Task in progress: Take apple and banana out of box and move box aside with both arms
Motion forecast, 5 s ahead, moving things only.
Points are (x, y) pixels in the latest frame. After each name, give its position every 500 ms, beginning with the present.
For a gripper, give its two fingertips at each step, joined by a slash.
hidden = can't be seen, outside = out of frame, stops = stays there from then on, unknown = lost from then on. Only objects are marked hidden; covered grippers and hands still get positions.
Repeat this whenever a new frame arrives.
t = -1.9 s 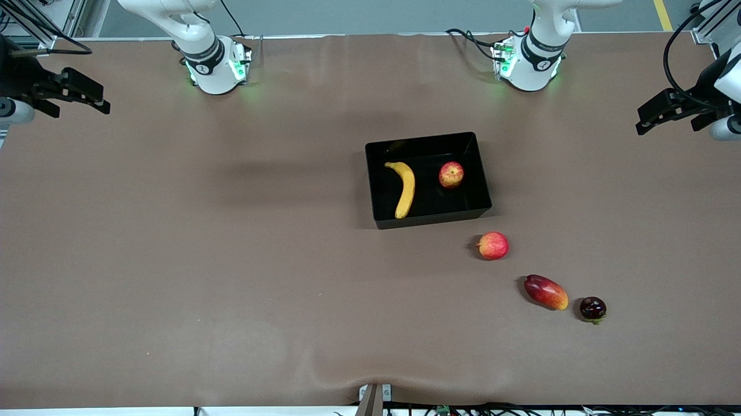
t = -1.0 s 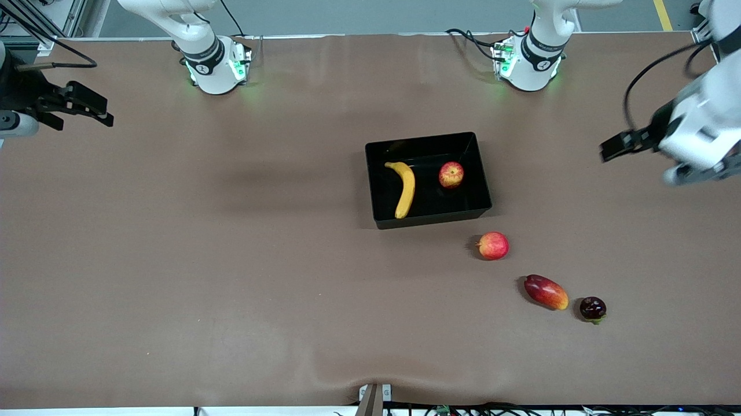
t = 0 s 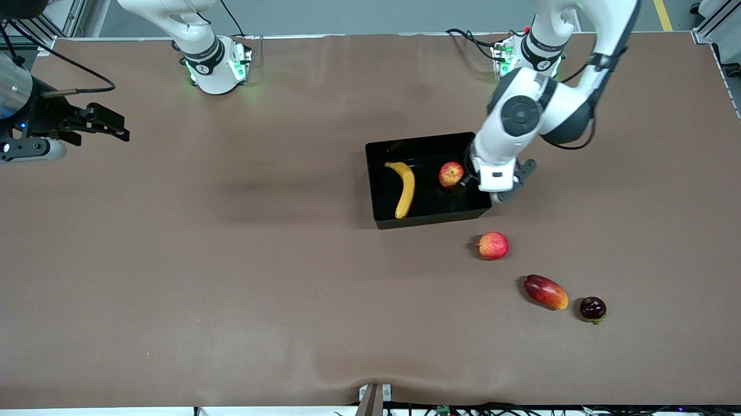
red-yellow apple: (452, 174) (452, 174) (452, 178) (454, 187) (481, 200) (557, 223) (583, 236) stops
robot's left gripper: (459, 191)/(480, 168) (449, 189)/(467, 165) (446, 190)/(463, 167) (438, 197)/(452, 178) (472, 216)/(491, 196) (568, 238)/(589, 221) (575, 251)/(595, 238) (569, 255)/(596, 240) (524, 232)/(557, 217) (413, 200)/(442, 187) (395, 197)/(423, 185)
robot's right gripper: (83, 141)/(127, 137) (69, 129)/(113, 127) (55, 123)/(100, 122) (40, 119)/(85, 120) (34, 122)/(79, 123) (32, 126)/(77, 127) (29, 138)/(74, 140) (40, 169)/(84, 171) (66, 183)/(108, 184) (96, 191)/(138, 188) (117, 204)/(159, 199)

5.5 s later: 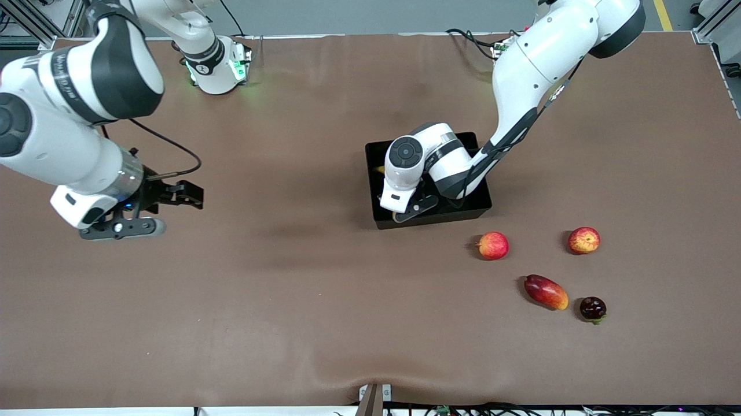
yellow banana: (398, 191) (394, 206) (419, 201) (510, 203) (553, 209) (544, 217) (533, 226) stops
black rectangular box: (427, 180) (415, 193) (415, 193) (415, 193) (417, 192) (419, 191) (419, 191) (407, 198) (376, 217) (337, 232) (270, 230)
robot's left gripper: (390, 203)/(407, 195) (392, 214)/(403, 208) (419, 208)/(431, 201) (525, 213)/(540, 208) (567, 214)/(580, 209) (541, 223)/(551, 218) (528, 233)/(538, 228) (532, 243)/(553, 235) (572, 237)/(607, 224) (616, 223)/(661, 215) (624, 193)/(674, 183)
robot's right gripper: (159, 209)/(200, 204) (169, 205)/(210, 200) (227, 225)/(265, 214) (326, 235)/(356, 218) (339, 238)/(367, 221) (344, 239)/(371, 221) (358, 229)/(383, 211) (367, 227)/(374, 223) (357, 219)/(358, 219) (265, 245)/(267, 245) (188, 243)/(190, 244)

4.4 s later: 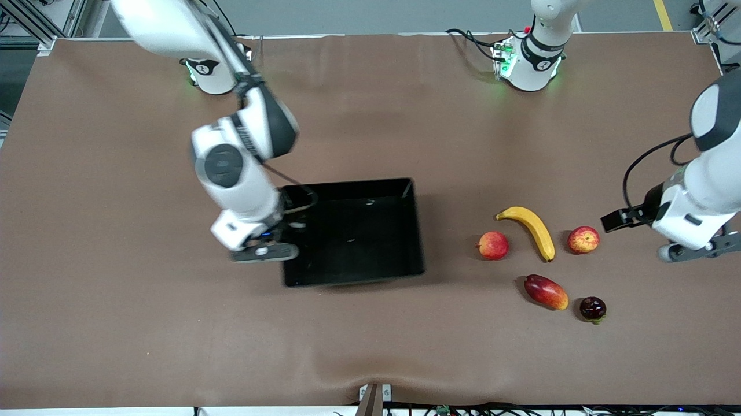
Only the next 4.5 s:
black rectangular box: (351, 232) (284, 230) (218, 228) (171, 230) (142, 233) (128, 235) stops
robot's left gripper: (608, 228)/(650, 219) (624, 198)/(674, 189) (627, 179)/(678, 170) (644, 154)/(695, 146) (636, 139)/(685, 131) (634, 139)/(682, 132) (631, 145)/(679, 138) (629, 149)/(676, 142) (628, 154)/(675, 148) (631, 157)/(679, 150)
robot's right gripper: (284, 242)/(286, 242) (200, 246)/(202, 246) (155, 233)/(157, 233) (100, 222)/(101, 222) (89, 233)/(90, 233) (66, 236)/(72, 236) (31, 240)/(61, 240) (53, 232)/(92, 234) (78, 188)/(120, 190) (69, 162)/(113, 163)

